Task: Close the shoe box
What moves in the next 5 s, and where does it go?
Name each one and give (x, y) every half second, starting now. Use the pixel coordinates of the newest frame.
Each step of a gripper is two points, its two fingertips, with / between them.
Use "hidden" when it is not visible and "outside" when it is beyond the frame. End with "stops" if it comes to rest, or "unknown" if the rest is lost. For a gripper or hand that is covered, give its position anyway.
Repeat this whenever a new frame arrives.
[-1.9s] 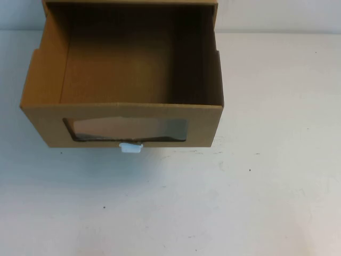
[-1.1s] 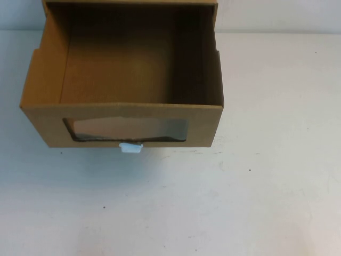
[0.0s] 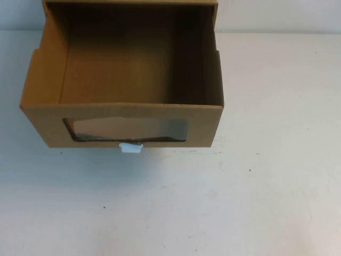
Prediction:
right gripper: outside outside outside outside outside outside outside (319, 193)/(324, 178) (271, 176)/(272, 163) (186, 187)/(189, 180) (161, 169)/(166, 163)

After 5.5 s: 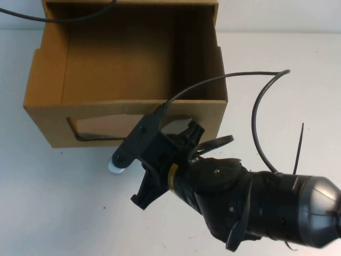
brown cardboard shoe box drawer: (127, 74) (127, 62) (128, 50) (131, 42) (132, 38) (132, 37) (131, 37) (130, 35) stops
right gripper: (153, 141)/(159, 136) (150, 118)/(155, 114) (147, 90)/(152, 86) (144, 68)/(150, 63) (145, 58)/(151, 53) (145, 57)/(151, 52) (143, 69)/(149, 64) (215, 99)/(218, 90) (335, 138)/(334, 124) outside outside

